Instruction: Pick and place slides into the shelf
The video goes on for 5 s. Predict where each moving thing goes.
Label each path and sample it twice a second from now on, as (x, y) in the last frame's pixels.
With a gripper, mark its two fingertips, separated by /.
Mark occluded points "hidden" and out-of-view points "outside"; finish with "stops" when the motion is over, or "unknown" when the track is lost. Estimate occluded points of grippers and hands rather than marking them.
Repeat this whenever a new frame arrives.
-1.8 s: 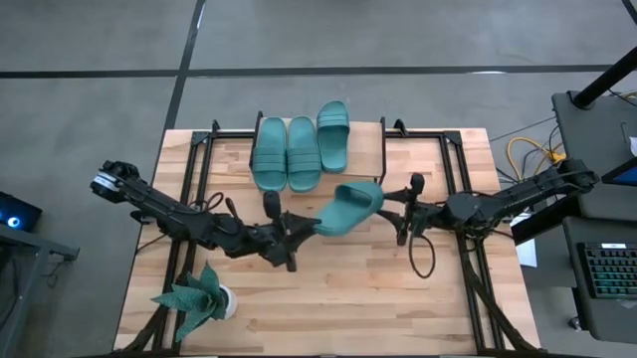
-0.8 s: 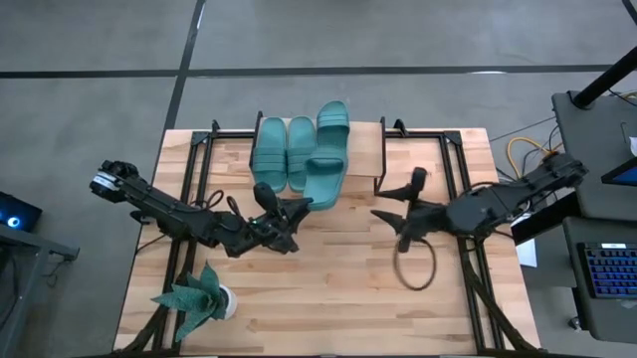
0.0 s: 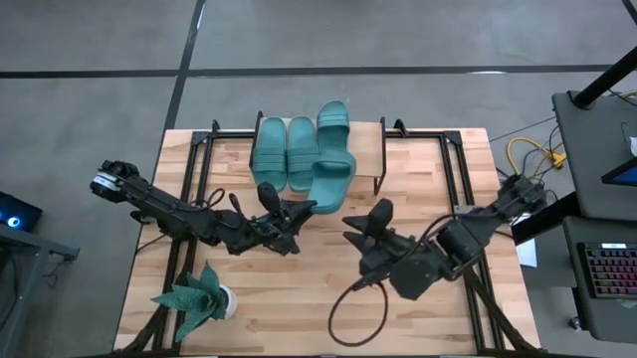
teal slide sandal: (331, 181) (332, 180) (332, 179) (335, 177) (347, 170) (359, 163) (367, 158) (367, 151) (366, 146) (366, 151) (364, 159)
robot's left gripper: (315, 201)/(315, 203) (315, 200)/(315, 202) (315, 201)/(316, 203) (315, 201)/(316, 203) (309, 196)/(314, 208) (289, 205)/(294, 220) stops
robot's right gripper: (345, 231)/(344, 218) (333, 214)/(333, 202) (326, 208)/(325, 195) (327, 202)/(326, 198) (335, 196)/(335, 193) (358, 187)/(358, 185) (365, 187)/(366, 185) (366, 173)/(367, 171) (364, 164)/(364, 161) (364, 173)/(364, 171) (363, 185)/(363, 182)

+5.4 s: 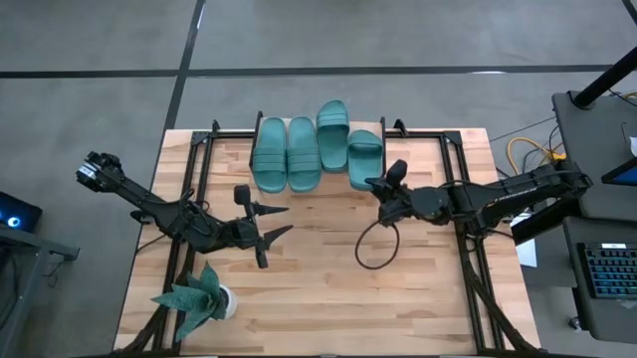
teal slide sandal: (364, 159) (368, 149) (365, 144) (365, 147) (365, 150) (364, 153) stops
robot's left gripper: (287, 208)/(291, 223) (287, 208)/(291, 223) (287, 208)/(291, 223) (287, 208)/(291, 223) (287, 208)/(291, 223) (287, 208)/(291, 223) (287, 208)/(291, 223) (290, 229)/(291, 245) (295, 211)/(294, 226) (281, 201)/(281, 207) (257, 211)/(257, 212)
robot's right gripper: (365, 183)/(365, 181) (366, 175)/(366, 173) (364, 168)/(364, 166) (362, 172)/(362, 170) (364, 178)/(364, 168) (367, 188)/(370, 170) (362, 201)/(365, 183) (362, 215)/(364, 198) (367, 238)/(372, 221) stops

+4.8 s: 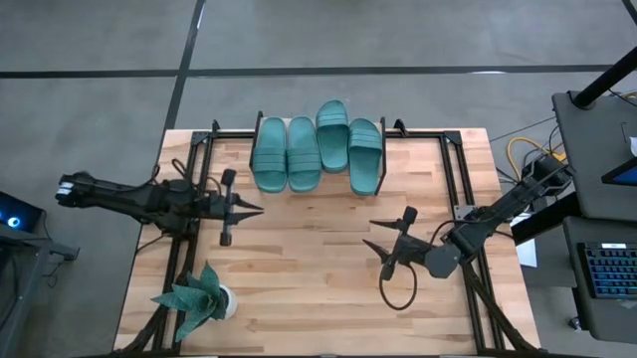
robot's left gripper: (262, 208)/(262, 209) (252, 209)/(252, 211) (246, 224)/(245, 225) (251, 218)/(251, 220) (251, 213)/(251, 213) (251, 209)/(251, 209) (251, 209)/(251, 209) (251, 208)/(251, 208) (251, 208)/(251, 208) (251, 213)/(251, 213) (250, 218)/(250, 218)
robot's right gripper: (363, 239)/(369, 222) (363, 239)/(369, 222) (363, 239)/(369, 222) (363, 238)/(369, 222) (363, 238)/(369, 222) (361, 236)/(366, 222) (352, 215)/(352, 215) (388, 200)/(388, 200) (405, 205)/(405, 205) (402, 214)/(402, 214) (402, 214)/(402, 214)

